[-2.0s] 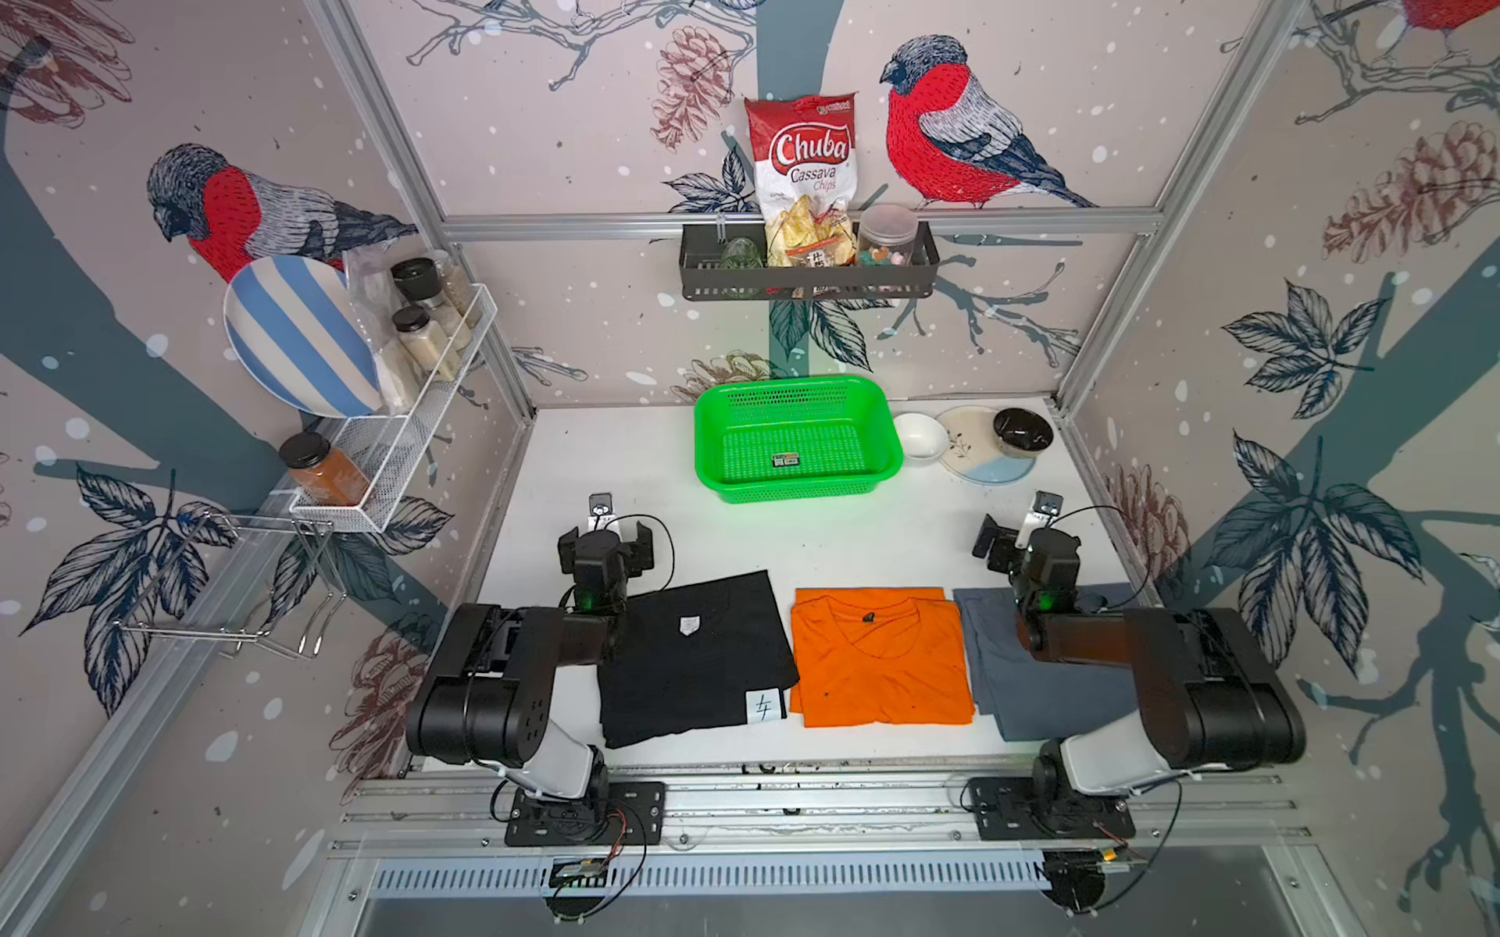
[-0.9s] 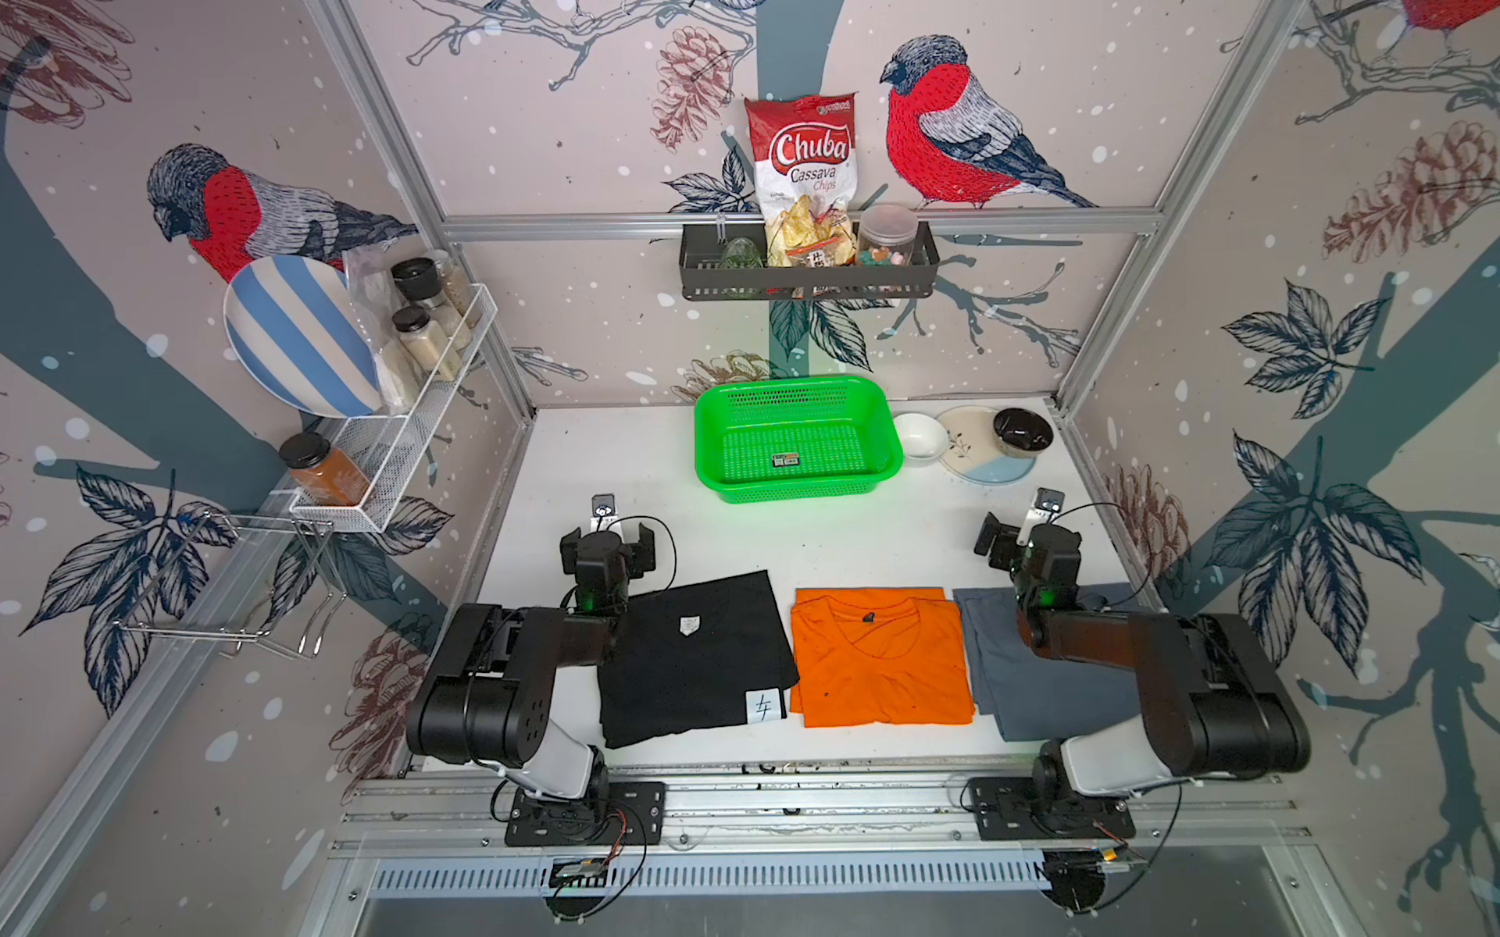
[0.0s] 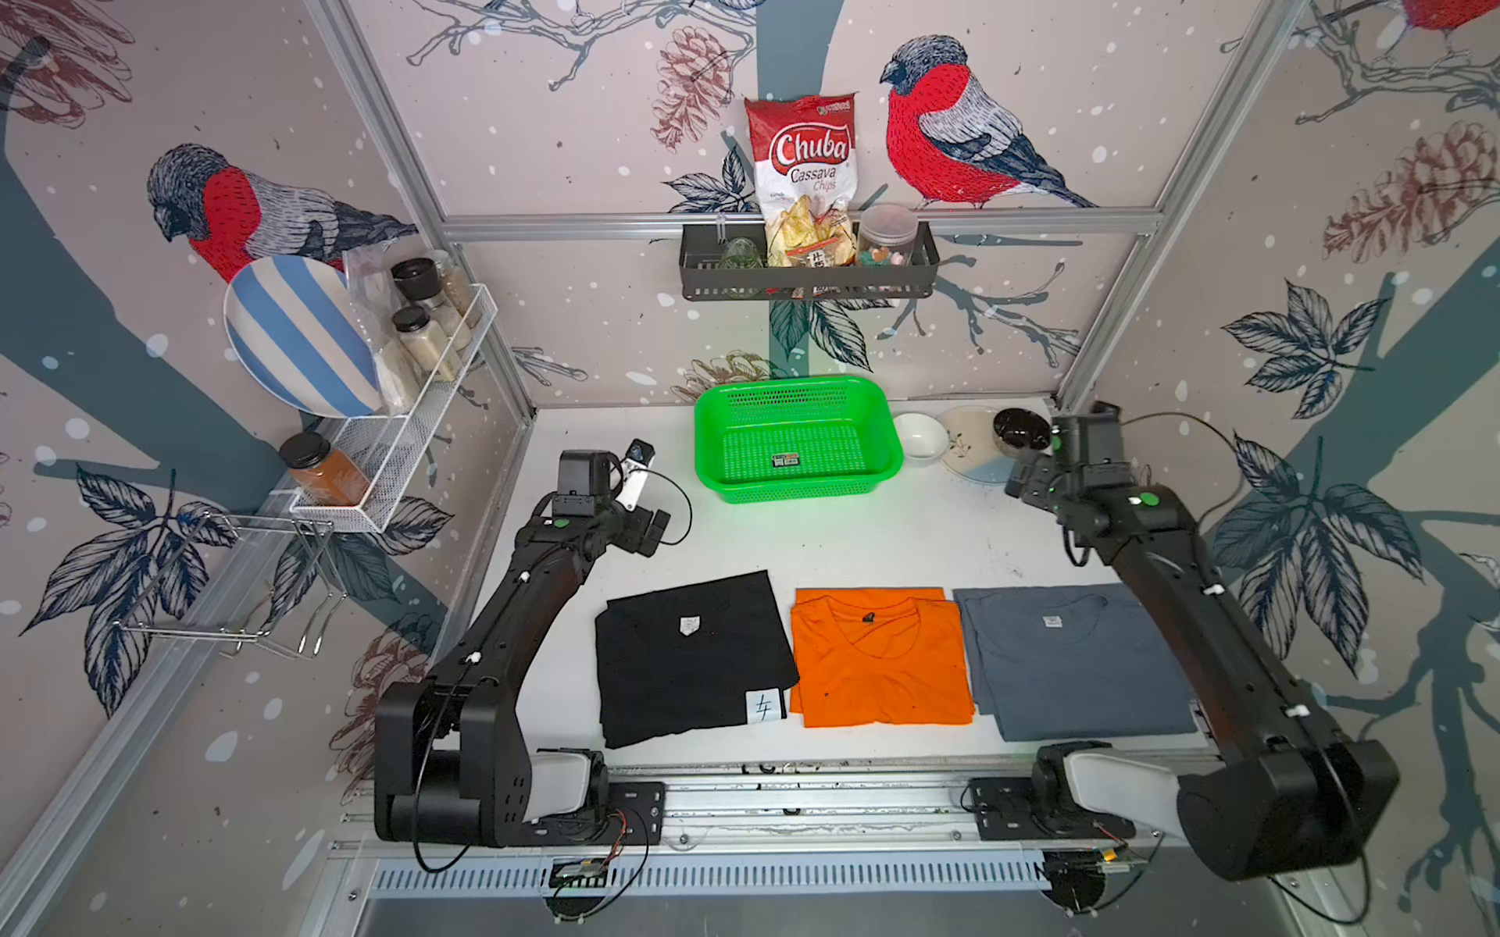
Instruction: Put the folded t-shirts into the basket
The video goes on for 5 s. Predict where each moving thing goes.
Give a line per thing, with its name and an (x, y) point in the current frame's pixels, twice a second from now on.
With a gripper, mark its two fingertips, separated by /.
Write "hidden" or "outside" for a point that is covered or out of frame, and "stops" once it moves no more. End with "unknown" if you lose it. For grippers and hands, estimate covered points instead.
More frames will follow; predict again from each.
black folded t-shirt: (694, 656) (694, 656) (694, 656) (691, 657) (690, 658) (694, 658) (698, 658) (700, 660) (705, 655) (728, 589) (757, 508)
robot's left gripper: (606, 495)/(659, 519) (599, 590)/(645, 619) (587, 613)/(633, 638) (591, 618)/(630, 642) (583, 599)/(616, 631) (598, 587)/(609, 638) (630, 582)/(622, 636) (646, 584)/(633, 636) (642, 599)/(637, 614) (635, 583)/(635, 587) (691, 492)/(690, 496)
robot's right gripper: (1028, 469)/(1097, 493) (790, 571)/(823, 520) (753, 596)/(766, 548) (754, 604)/(761, 557) (748, 602)/(748, 580) (753, 593)/(752, 586) (744, 605)/(743, 601) (742, 607)/(741, 603) (743, 605)/(742, 601) (763, 551)/(763, 547) (830, 459)/(832, 457)

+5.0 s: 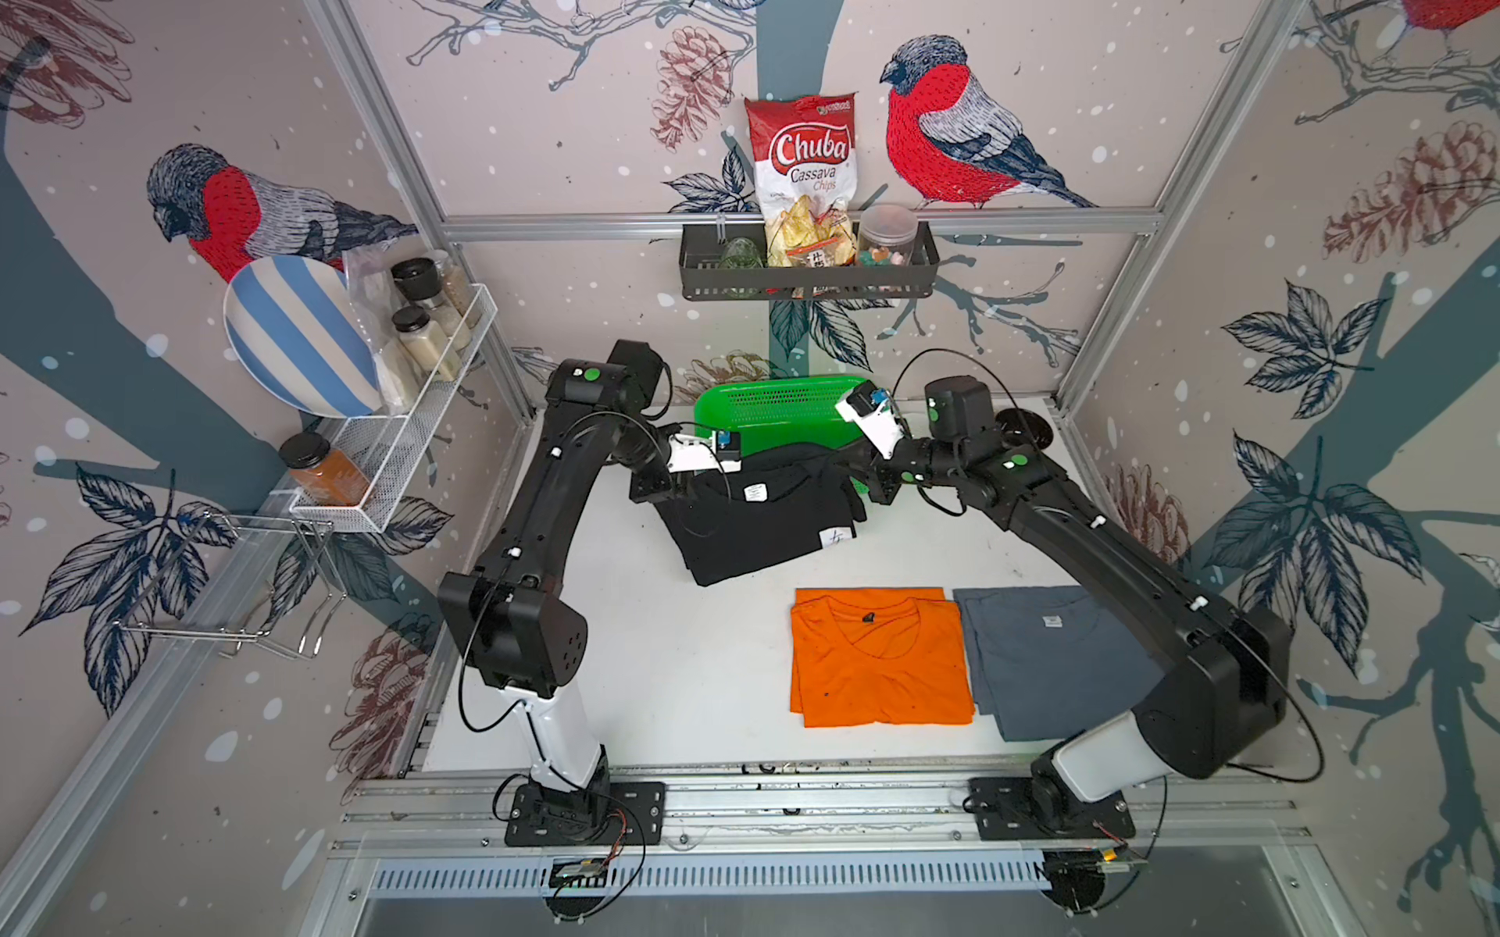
black folded t-shirt: (757, 508) (811, 471) (806, 490) (799, 515) (791, 541) (794, 558) (799, 574) (798, 563) (795, 538) (792, 526) (784, 543)
green plastic basket: (797, 438) (797, 438) (797, 440) (783, 473) (769, 506) (771, 515) (777, 518) (776, 517) (778, 505) (781, 490) (786, 484)
robot's left gripper: (691, 492)/(691, 496) (750, 443)/(750, 447) (748, 478)/(748, 482) (727, 547)/(727, 550) (721, 550)/(721, 553) (718, 553)/(718, 556) (733, 587)/(733, 590) (736, 552)/(736, 556) (732, 522)/(733, 525) (732, 539)/(732, 542) (741, 500)/(741, 503)
robot's right gripper: (830, 459)/(832, 457) (872, 425)/(874, 424) (851, 452)/(853, 452) (843, 514)/(845, 513) (829, 496)/(831, 495) (822, 492)/(824, 491) (835, 531)/(837, 530) (836, 512)/(838, 511) (832, 475)/(834, 474) (824, 477)/(826, 476) (832, 534)/(834, 533)

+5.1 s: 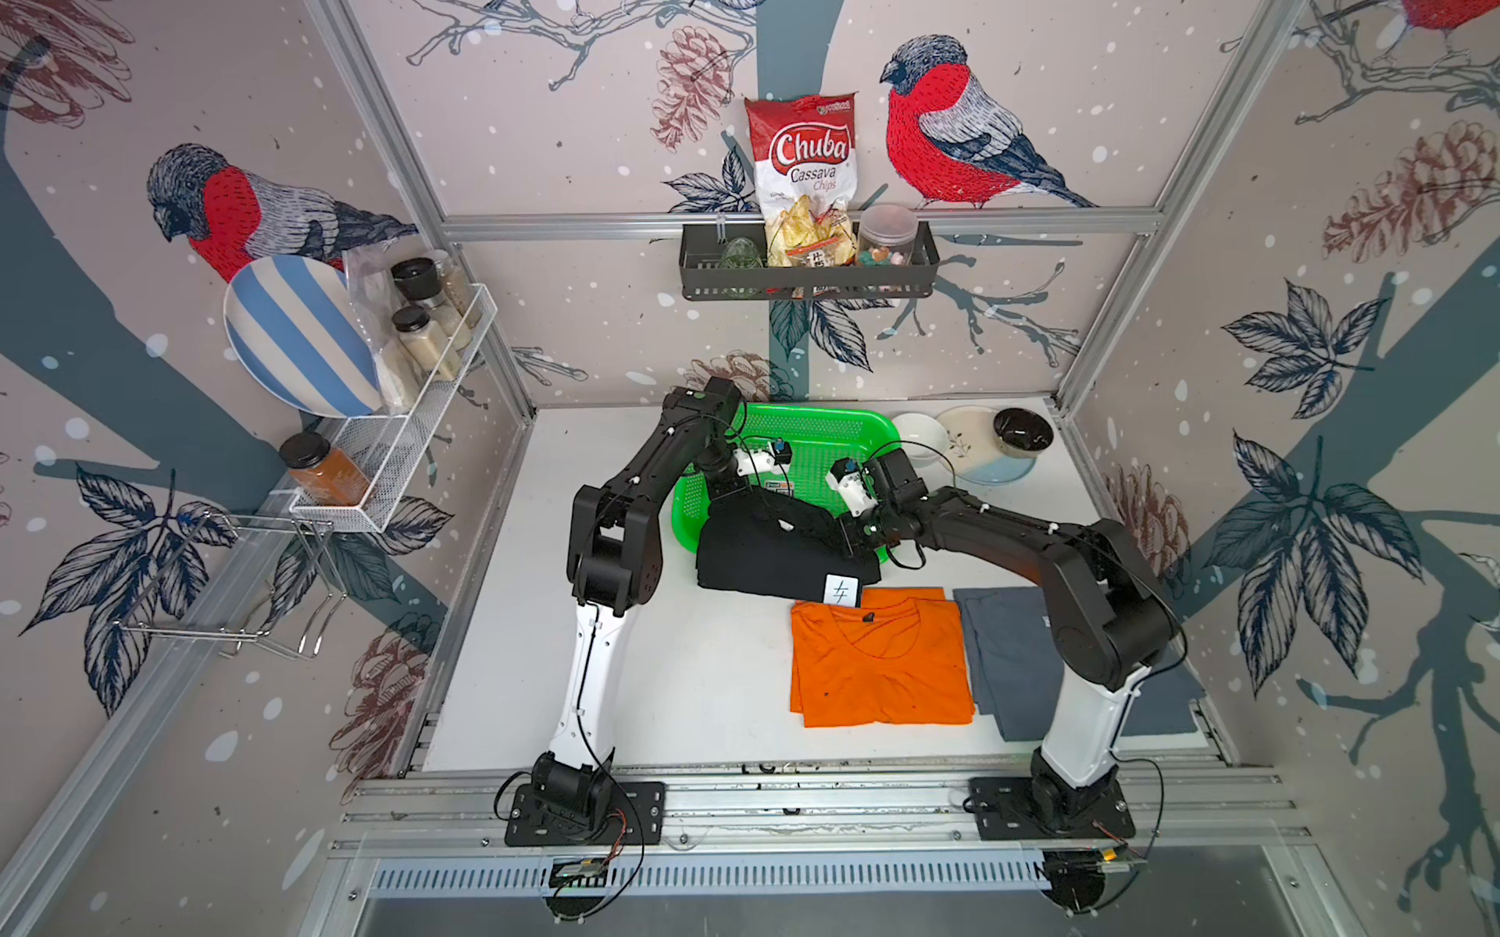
black folded t-shirt: (783, 546) (787, 548) (809, 538) (816, 527) stops
green plastic basket: (787, 483) (801, 498) (809, 513) stops
robot's left gripper: (742, 500)/(743, 503) (751, 520)/(752, 523) (757, 551)/(757, 554) (769, 494)/(770, 497) (761, 496)/(761, 499) (765, 480)/(765, 484) (761, 429)/(771, 467) (689, 456)/(730, 482) (687, 484)/(729, 505) stops
robot's right gripper: (831, 538)/(833, 537) (828, 516)/(830, 515) (840, 481)/(842, 480) (850, 497)/(852, 497) (870, 493)/(872, 493) (876, 491)/(879, 490) (880, 468)/(902, 466) (867, 491)/(890, 494) (868, 524)/(878, 526) (866, 520)/(884, 522) (776, 525)/(787, 524)

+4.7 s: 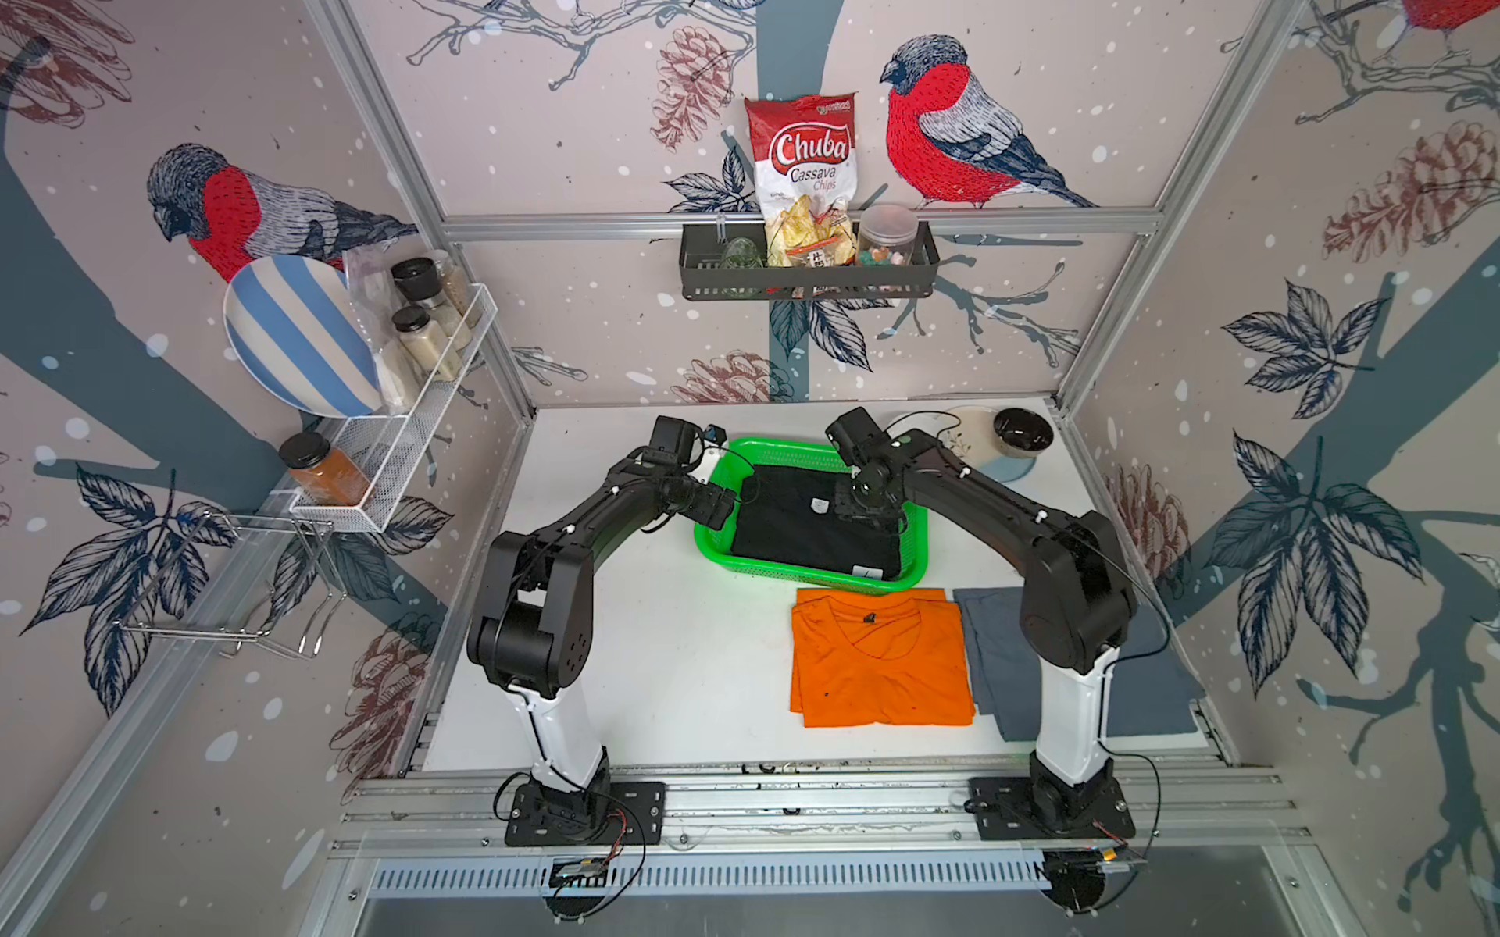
black folded t-shirt: (816, 522) (816, 522) (816, 522) (801, 512) (786, 501) stops
green plastic basket: (811, 515) (811, 515) (811, 515) (796, 506) (782, 496) stops
robot's left gripper: (688, 489)/(730, 508) (690, 498)/(732, 512) (686, 494)/(730, 505) (641, 476)/(689, 484) (623, 472)/(672, 479) (646, 469)/(687, 485) (743, 516)/(761, 560) (785, 554)/(794, 610) (792, 563)/(804, 619) (767, 546)/(782, 598) (768, 515)/(788, 562)
robot's right gripper: (844, 509)/(865, 511) (768, 532)/(774, 531) (881, 487)/(909, 493) (894, 518)/(919, 525) (859, 477)/(869, 478) (858, 472)/(867, 471) (864, 462)/(913, 456) (909, 556)/(947, 509) (927, 612)/(937, 562) (939, 625)/(943, 578) (934, 618)/(932, 572)

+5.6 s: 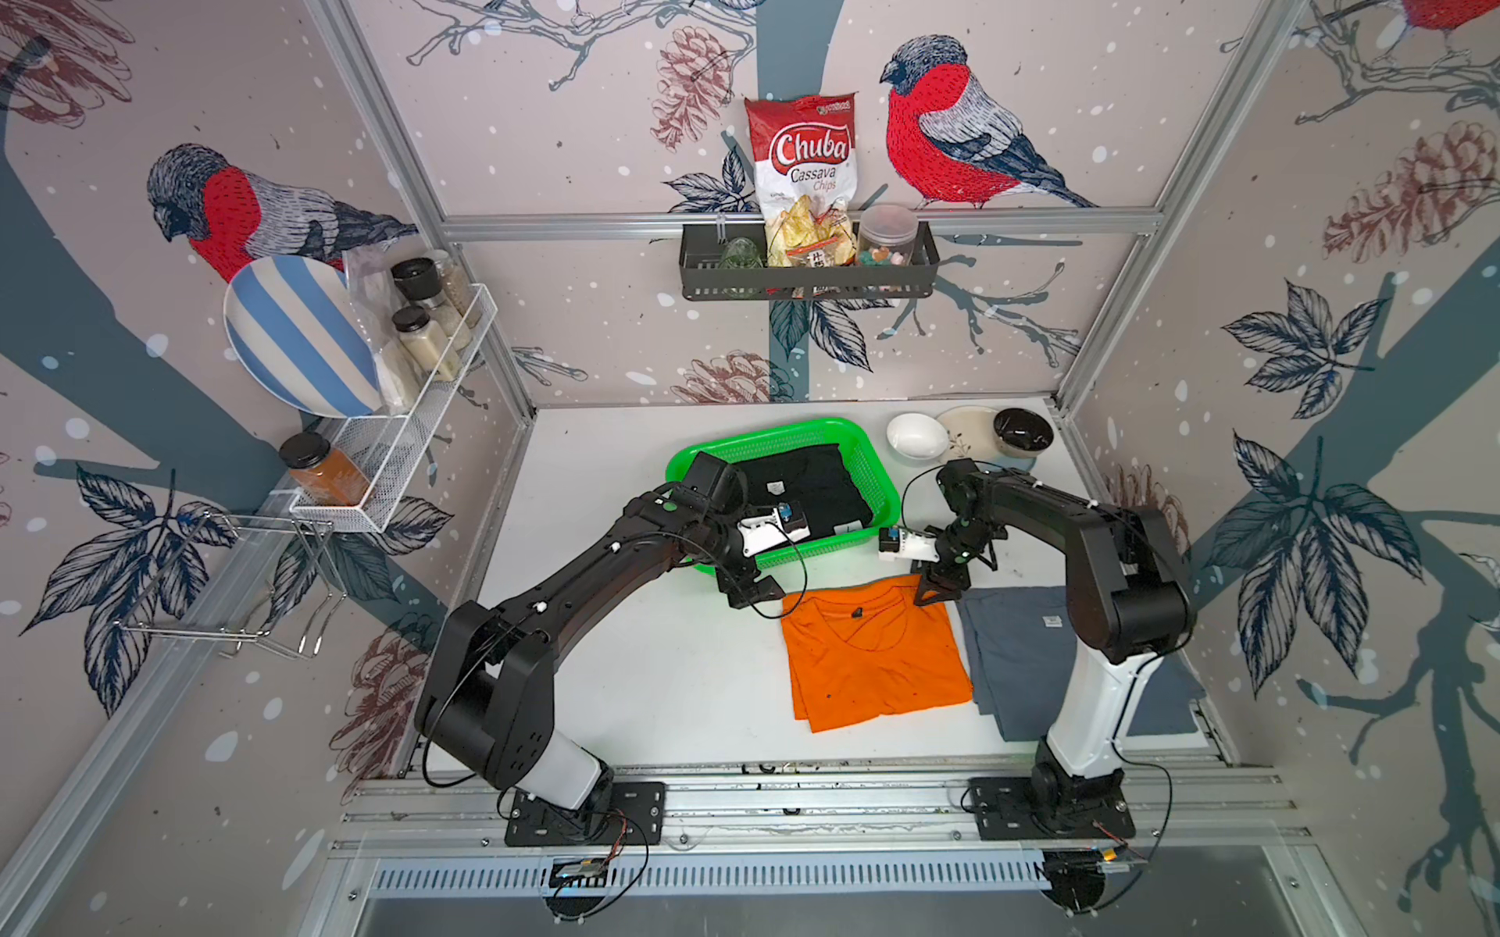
robot's left gripper: (768, 541)/(782, 593) (788, 564)/(799, 613) (783, 538)/(793, 591) (812, 582)/(817, 636) (792, 580)/(800, 633) (787, 578)/(795, 629) (795, 576)/(799, 629) (795, 578)/(798, 630) (792, 579)/(795, 632) (790, 580)/(794, 632) (800, 564)/(805, 614)

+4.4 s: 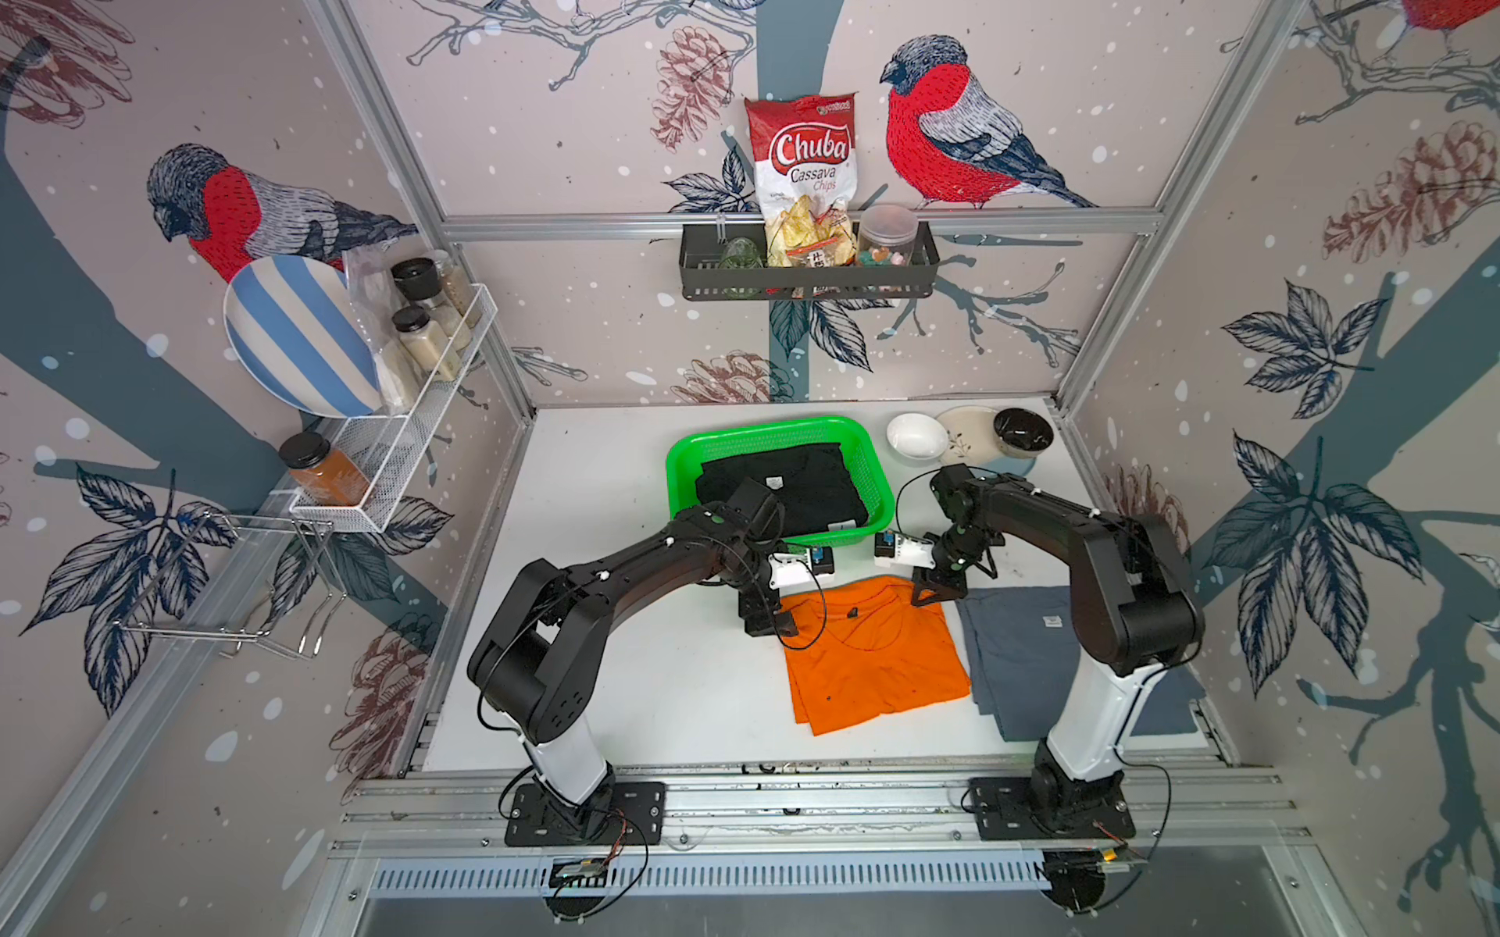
orange folded t-shirt: (874, 654) (874, 651) (874, 653) (874, 655) (876, 658) (858, 635) (834, 606) (792, 560) (787, 504) (792, 494) (786, 488)
robot's left gripper: (791, 580)/(794, 632) (798, 566)/(803, 617) (802, 567)/(807, 617) (803, 572)/(801, 624) (809, 577)/(805, 626) (805, 605)/(804, 615) (796, 585)/(796, 588) (734, 523)/(734, 526) (725, 463)/(725, 466) stops
robot's right gripper: (915, 604)/(915, 590) (915, 595)/(915, 592) (915, 603)/(915, 600) (916, 603)/(916, 599) (916, 605)/(916, 602) (921, 604)/(921, 601) (913, 590)/(913, 586) (863, 520)/(863, 517) (845, 444)/(847, 442) stops

